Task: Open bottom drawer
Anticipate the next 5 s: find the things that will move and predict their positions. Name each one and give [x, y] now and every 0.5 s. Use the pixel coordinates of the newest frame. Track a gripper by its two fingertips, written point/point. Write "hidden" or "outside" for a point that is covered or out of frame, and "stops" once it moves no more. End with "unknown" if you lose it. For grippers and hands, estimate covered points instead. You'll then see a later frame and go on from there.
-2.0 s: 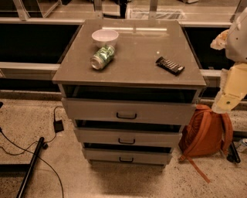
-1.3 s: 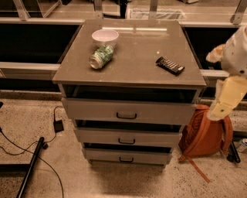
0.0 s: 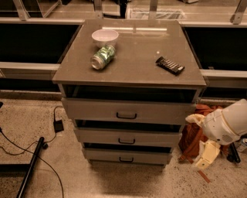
robot gripper with yellow fingers: [186, 119]/[193, 167] [180, 130]/[188, 178] [174, 142]/[183, 188] [170, 145]/[178, 192] [162, 159]/[174, 196] [161, 157]/[172, 196] [159, 156]/[167, 196] [156, 156]/[164, 195] [156, 154]/[162, 191] [157, 152]/[159, 186] [156, 151]/[157, 182]

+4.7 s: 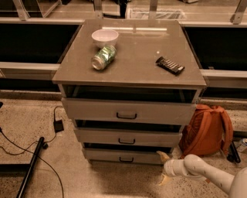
grey drawer with black handle: [127, 154] [127, 154] [127, 154] [126, 155] [126, 157] [126, 159] [125, 163] stops
robot gripper with yellow fingers: [157, 152]/[159, 184] [156, 151]/[156, 181] [155, 151]/[154, 177] [153, 152]/[152, 175] [152, 156]/[151, 178] [150, 161]/[151, 183] [149, 170]/[152, 193] [151, 173]/[156, 196] [151, 172]/[158, 196] [151, 163]/[158, 196] [152, 162]/[154, 196]

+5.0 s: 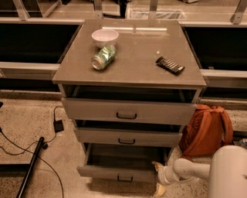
grey drawer with black handle: [125, 164] [125, 166] [125, 168] [125, 171] [125, 171] [125, 171] [125, 171] [125, 172] [125, 173] [124, 175] [124, 177]
robot gripper with yellow fingers: [152, 162]/[154, 196] [153, 170]/[154, 196] [154, 178]/[155, 196] [155, 184]/[157, 196] [149, 182]/[151, 190] [143, 178]/[143, 183] [142, 179]/[143, 182] [142, 181]/[143, 183] [142, 185]/[143, 187] [141, 189]/[143, 191] [140, 192]/[141, 195]

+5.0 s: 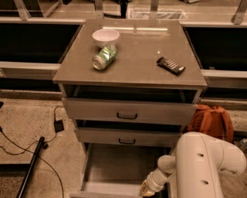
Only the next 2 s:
robot gripper with yellow fingers: [140, 192]/[141, 195] [140, 193]/[141, 196] [140, 192]/[141, 195] [140, 189]/[141, 193] [140, 187]/[141, 191]

